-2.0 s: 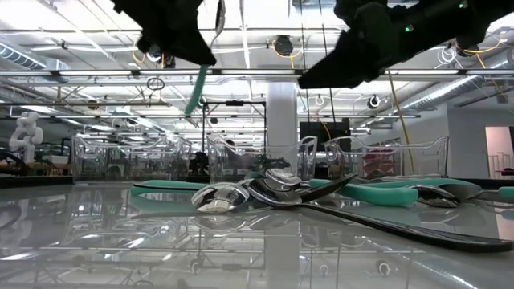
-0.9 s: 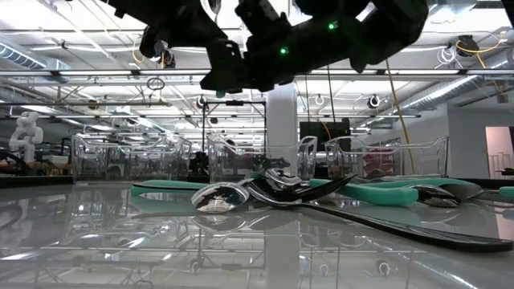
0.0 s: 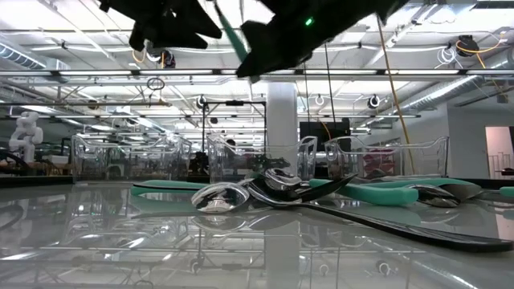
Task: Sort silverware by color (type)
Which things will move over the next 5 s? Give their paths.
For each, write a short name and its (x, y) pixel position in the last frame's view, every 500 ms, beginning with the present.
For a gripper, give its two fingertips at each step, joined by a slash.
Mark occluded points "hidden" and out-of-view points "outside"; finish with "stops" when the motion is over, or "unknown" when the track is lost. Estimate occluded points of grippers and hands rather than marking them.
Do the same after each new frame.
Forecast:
teal-handled spoon: (229, 31) (278, 58) (293, 90) (298, 95) (304, 92) (302, 96) (265, 99) (260, 97) (283, 89) (296, 77) (314, 53)
robot's left gripper: (209, 45)/(223, 35) (205, 23)/(213, 20) (240, 3)/(243, 15) (305, 60)/(298, 98) (299, 81)/(293, 107) (292, 97)/(291, 101) (255, 101)/(254, 104) (243, 95)/(243, 97) (271, 106)/(271, 107) (286, 90)/(286, 89) (305, 67)/(305, 64)
robot's right gripper: (242, 75)/(244, 75) (313, 96)/(314, 97) (338, 135)/(337, 137) (343, 131)/(342, 134) (349, 126)/(347, 130) (349, 127)/(347, 131) (350, 108)/(341, 120) (341, 78)/(329, 78) (362, 92)/(340, 72) (371, 83)/(351, 56) (371, 72)/(357, 49)

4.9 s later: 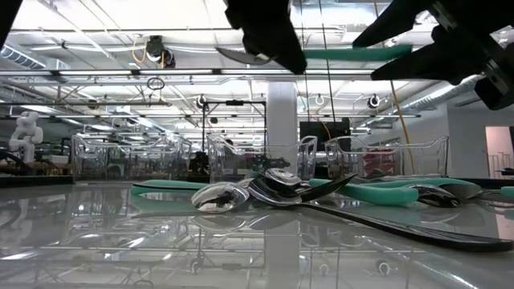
teal-handled spoon: (313, 55) (316, 48) (328, 37) (324, 48) (321, 58) (308, 62) (288, 60) (269, 59) (252, 79) (248, 94) (251, 109)
robot's left gripper: (302, 71)/(302, 69) (304, 68)/(305, 65) (315, 56)/(315, 53) (313, 58)/(314, 53) (314, 60)/(313, 47) (283, 78)/(284, 72) (211, 81)/(210, 79) (185, 50)/(185, 46) (189, 53)/(189, 50) (198, 63)/(196, 58) (204, 97)/(202, 97)
robot's right gripper: (371, 74)/(354, 48) (368, 62)/(358, 47) (369, 51)/(360, 35) (365, 44)/(361, 37) (368, 50)/(364, 43) (344, 71)/(341, 65) (336, 59)/(333, 54) (295, 64)/(294, 60) (264, 70)/(262, 67) (265, 87)/(264, 84) (268, 97)/(267, 94)

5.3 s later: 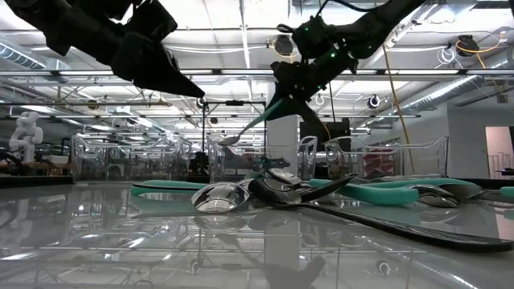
teal-handled spoon: (251, 124) (249, 139) (249, 144) (250, 147) (253, 151) (255, 160) (254, 174) (256, 176) stops
robot's right gripper: (267, 117)/(265, 114) (260, 133)/(258, 129) (261, 136)/(259, 132) (263, 137)/(259, 131) (269, 134)/(262, 122) (277, 136)/(270, 125) (287, 123)/(282, 115) (273, 130)/(273, 127) (265, 155)/(265, 155) (262, 162)/(262, 162) (273, 163)/(273, 163)

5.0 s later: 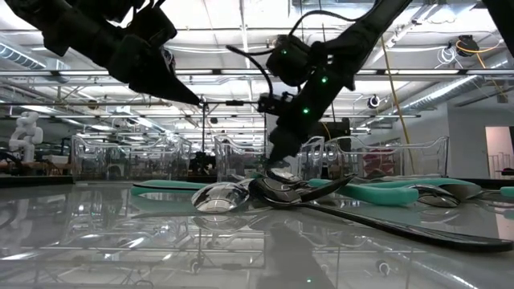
clear plastic bin: (269, 160) (269, 160) (263, 160) (257, 160) stops
robot's left gripper: (201, 103)/(199, 102) (200, 104)/(198, 103) (200, 104)/(198, 103) (199, 105)/(197, 104) (198, 108)/(196, 106) (197, 108)/(196, 106) (197, 105)/(196, 102) (193, 105)/(190, 101) stops
robot's right gripper: (273, 163)/(273, 163) (315, 168)/(315, 168) (310, 162)/(310, 162) (306, 155)/(306, 155) (344, 141)/(344, 141) (376, 142)/(376, 142) (417, 154)/(412, 153) (495, 152)/(485, 153) (485, 154)/(468, 155) (485, 153)/(484, 155) (505, 176)/outside

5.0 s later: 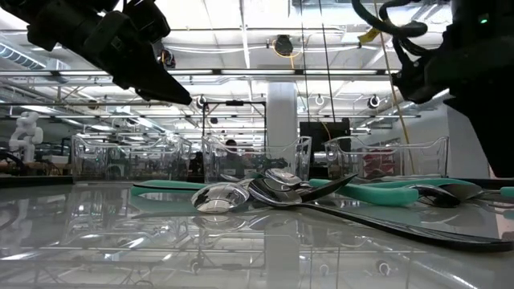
teal-handled spoon: (496, 192) (498, 192) (506, 187) (448, 130) (361, 112) (307, 94) (287, 89) (276, 103) (264, 116) (263, 133) (264, 145)
robot's right gripper: (505, 176)/outside (511, 207)/outside (512, 188)/outside (419, 118)/(420, 118) (337, 114)/(339, 114) (293, 92)/(294, 92) (275, 73)/(277, 73) (263, 87)/(264, 87) (260, 113)/(261, 113) (257, 131)/(259, 131) (258, 144)/(260, 143)

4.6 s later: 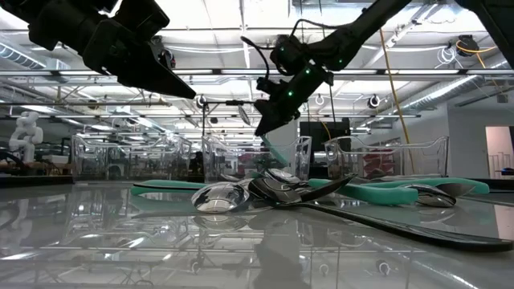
teal-handled spoon: (263, 136) (264, 148) (263, 173) stops
robot's left gripper: (196, 96)/(192, 95) (196, 96)/(192, 95) (196, 97)/(192, 95) (196, 97)/(192, 95) (189, 110)/(186, 109) (167, 114)/(156, 109) (175, 144)/(154, 143) (199, 190)/(182, 203) (192, 202)/(187, 207) (190, 201)/(189, 203) (195, 157)/(192, 158)
robot's right gripper: (258, 135)/(259, 135) (258, 144)/(260, 144) (259, 146)/(262, 145) (251, 104)/(254, 104) (264, 91)/(267, 93) (270, 101)/(272, 101) (289, 98)/(291, 98) (303, 88)/(304, 90) (291, 96)/(291, 94) (279, 104)/(279, 101) (313, 46)/(313, 48)

